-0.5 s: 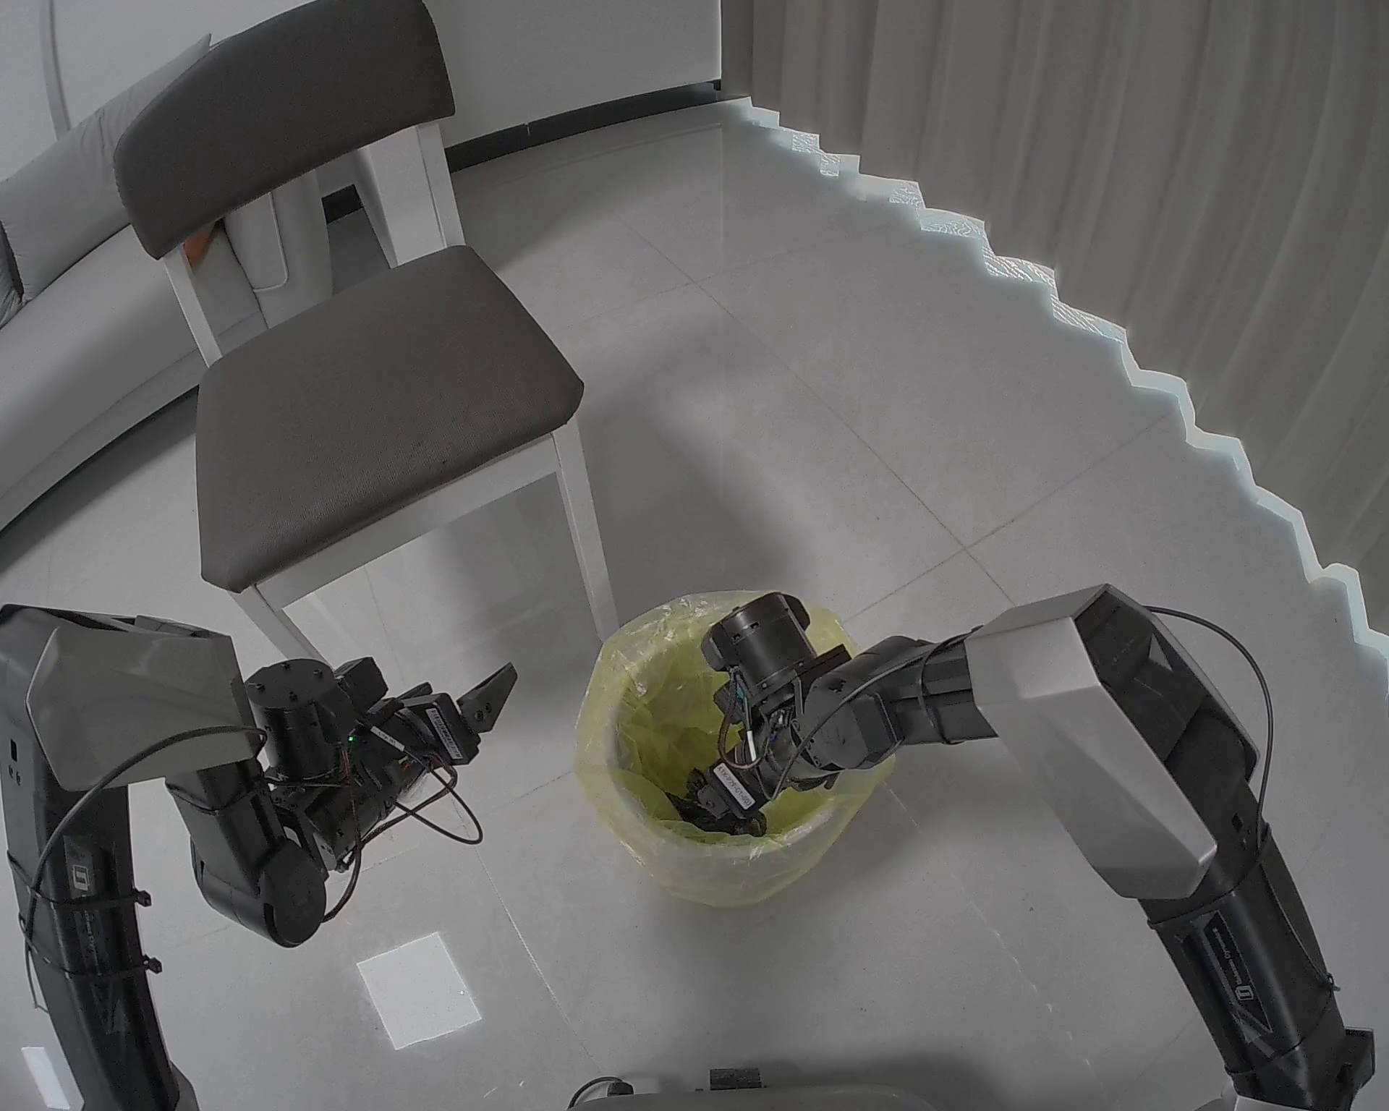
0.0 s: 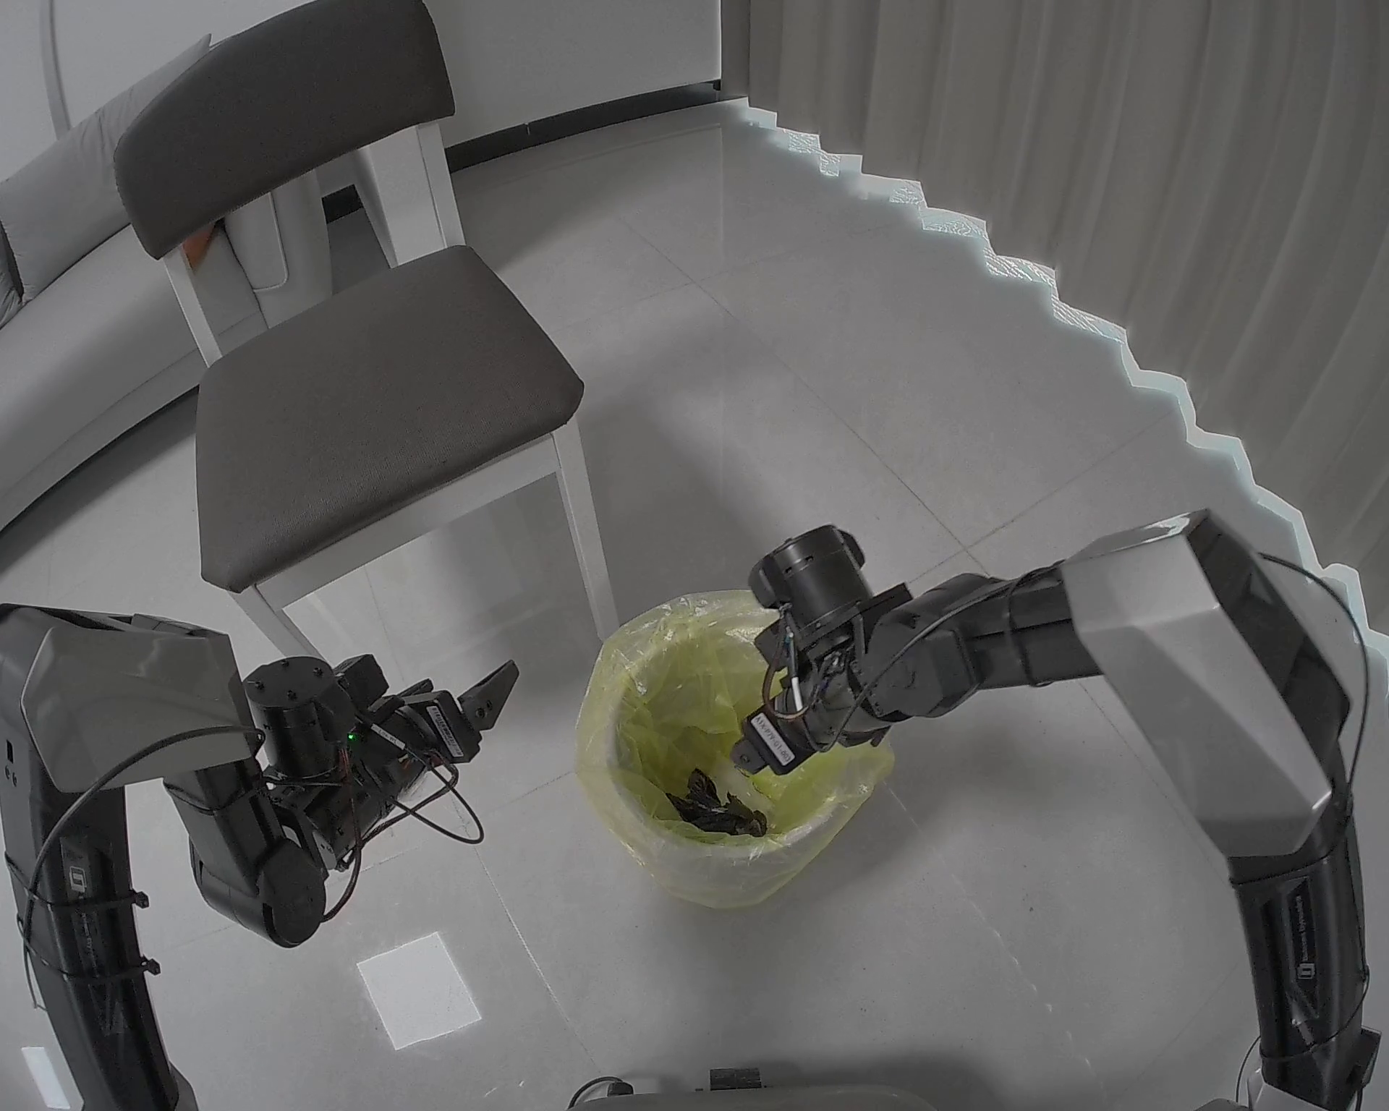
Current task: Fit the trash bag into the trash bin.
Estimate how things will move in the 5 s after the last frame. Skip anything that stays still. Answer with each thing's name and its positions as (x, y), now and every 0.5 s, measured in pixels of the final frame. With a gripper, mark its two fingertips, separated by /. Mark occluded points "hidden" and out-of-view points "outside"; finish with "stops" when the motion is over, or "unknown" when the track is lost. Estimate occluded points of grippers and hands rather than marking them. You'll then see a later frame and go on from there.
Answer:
robot's left gripper: (434, 691)/(516, 677) (376, 673)/(458, 653) (356, 652)/(439, 631) (357, 648)/(439, 625) (354, 595)/(438, 581) (298, 569)/(383, 557) (153, 593)/(222, 587) (25, 736)/(64, 794) (18, 856)/(76, 946) (23, 859)/(110, 935) (46, 914)/(140, 953)
robot's right gripper: (741, 754)/(827, 693) (779, 623)/(873, 574) (835, 630)/(919, 587) (847, 661)/(927, 620) (896, 548)/(988, 509) (1109, 415)/(1212, 402) outside outside outside (1356, 885)/outside (1328, 912)/outside

